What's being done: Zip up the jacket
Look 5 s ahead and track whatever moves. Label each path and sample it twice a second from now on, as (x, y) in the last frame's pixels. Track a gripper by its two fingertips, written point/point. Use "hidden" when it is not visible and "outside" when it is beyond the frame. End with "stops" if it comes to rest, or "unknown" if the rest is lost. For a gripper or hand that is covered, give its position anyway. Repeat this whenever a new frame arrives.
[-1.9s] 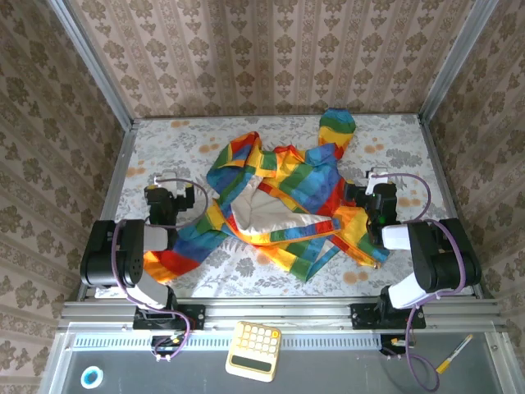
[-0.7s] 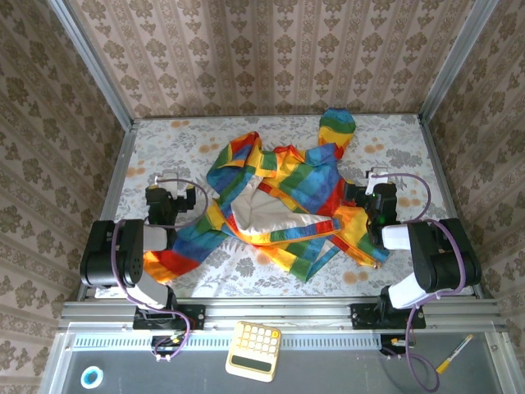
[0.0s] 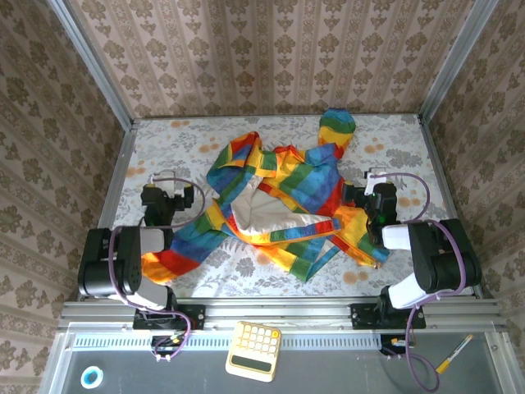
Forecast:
rainbow striped jacket: (275, 204) (275, 204) (275, 204) (255, 195) (237, 189) (238, 188) (259, 186) (273, 184) stops
robot's left gripper: (158, 184)/(186, 185) (176, 170)/(195, 170) (263, 216)/(272, 217) (228, 195)/(236, 193) (200, 176)/(210, 173) (203, 198)/(214, 195) (247, 176)/(258, 175) (247, 182)/(258, 182) (217, 186)/(229, 184) (216, 204)/(228, 202) (217, 204)/(229, 202)
robot's right gripper: (350, 182)/(378, 182) (347, 167)/(372, 170) (325, 206)/(334, 208) (291, 218)/(300, 218) (273, 212)/(284, 211) (276, 209)/(283, 207) (295, 225)/(301, 224) (305, 216)/(313, 214) (274, 217)/(283, 210) (275, 217)/(285, 207) (279, 212)/(279, 212)

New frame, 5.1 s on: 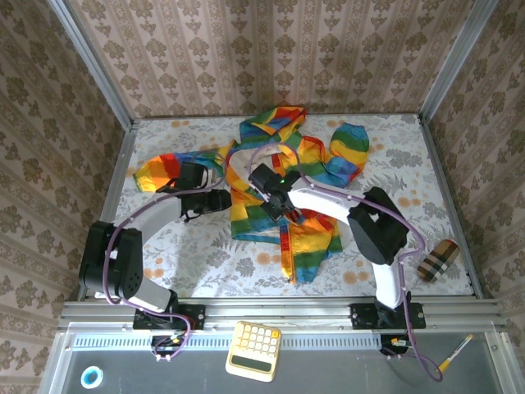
robot's left gripper: (217, 205)/(229, 202) (229, 208)/(240, 206) (243, 223)/(252, 222) (261, 219)/(271, 219) (251, 216)/(252, 216) (202, 208)/(203, 208) (273, 228)/(283, 238) (253, 234)/(263, 236) (253, 234)/(261, 233) (245, 219)/(255, 218) (252, 224)/(259, 224)
robot's right gripper: (279, 206)/(279, 206) (272, 199)/(272, 199) (263, 202)/(263, 202) (261, 200)/(261, 200) (264, 195)/(272, 195) (296, 203)/(300, 204) (301, 201)/(307, 203) (288, 215)/(298, 215) (280, 230)/(288, 229) (277, 219)/(277, 219) (262, 211)/(262, 211)

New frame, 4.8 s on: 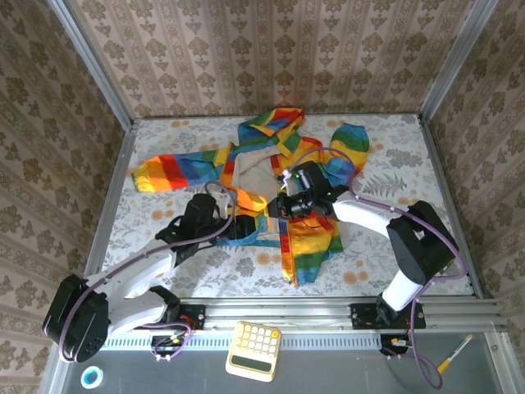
robot's left gripper: (247, 224)/(256, 223) (256, 221)/(261, 220) (251, 226)/(258, 224) (256, 224)/(262, 222) (256, 224)/(261, 222) (259, 225)/(259, 225) (255, 229)/(255, 229) (255, 230)/(255, 230) (254, 230)/(254, 230) stops
robot's right gripper: (266, 214)/(266, 214) (261, 211)/(261, 211) (261, 211)/(261, 211) (259, 211)/(259, 211) (259, 211)/(259, 211) (260, 215)/(268, 217) (287, 243)/(302, 240) (296, 250)/(297, 249) (298, 226)/(299, 226) (287, 235)/(299, 231) (292, 252)/(307, 247)

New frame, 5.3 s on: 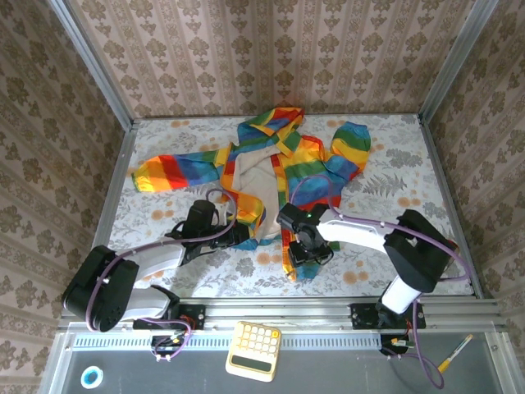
robot's left gripper: (252, 233)/(252, 233) (252, 232)/(252, 232) (256, 226)/(256, 226) (262, 232)/(262, 232) (265, 234)/(265, 234) (262, 234)/(262, 234) (258, 223)/(258, 223) (267, 235)/(267, 235) (262, 231)/(262, 231) (255, 220)/(255, 220) (267, 234)/(267, 234)
robot's right gripper: (298, 264)/(313, 260) (302, 253)/(302, 253) (285, 229)/(286, 229) (277, 237)/(285, 234) (269, 232)/(282, 228) (282, 227)/(282, 227) (285, 219)/(285, 219) (277, 229)/(284, 225) (275, 229)/(277, 229) (280, 223)/(280, 223) (277, 232)/(281, 230)

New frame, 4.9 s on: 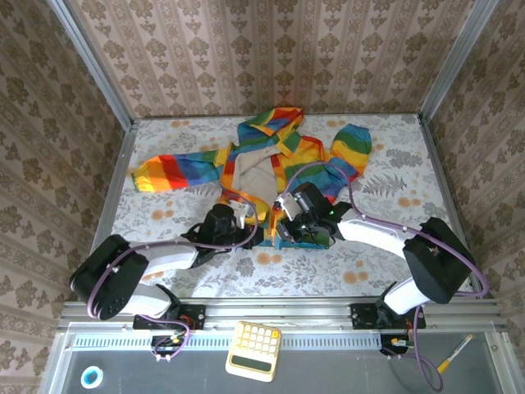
robot's left gripper: (265, 232)/(265, 232) (269, 236)/(269, 236) (263, 234)/(263, 234) (267, 238)/(267, 238) (273, 242)/(273, 242) (274, 242)/(274, 242) (265, 231)/(265, 231) (259, 211)/(259, 211) (261, 207)/(261, 207) (275, 213)/(275, 213) (275, 221)/(275, 221)
robot's right gripper: (278, 230)/(279, 229) (273, 234)/(283, 230) (273, 242)/(278, 240) (280, 236)/(280, 236) (277, 232)/(287, 230) (274, 235)/(286, 234) (281, 233)/(281, 233) (285, 214)/(285, 214) (287, 209)/(287, 209) (284, 202)/(284, 202) (287, 218)/(290, 217)

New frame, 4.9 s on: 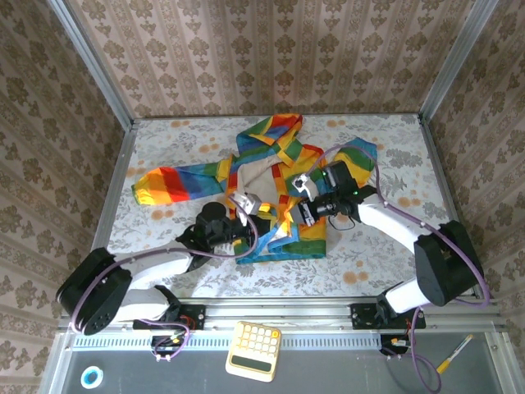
robot's left gripper: (275, 219)/(275, 219) (275, 225)/(275, 225) (275, 224)/(275, 224) (274, 221)/(274, 221) (269, 212)/(269, 212) (272, 210)/(272, 210) (267, 209)/(267, 209) (271, 213)/(271, 213) (269, 212)/(269, 212) stops
robot's right gripper: (287, 215)/(288, 214) (291, 216)/(302, 212) (304, 238)/(316, 233) (294, 237)/(300, 234) (290, 214)/(290, 214) (280, 206)/(280, 206) (278, 209)/(278, 209) (277, 206)/(277, 206) (276, 205)/(276, 205) (275, 202)/(275, 202) (275, 201)/(275, 201)

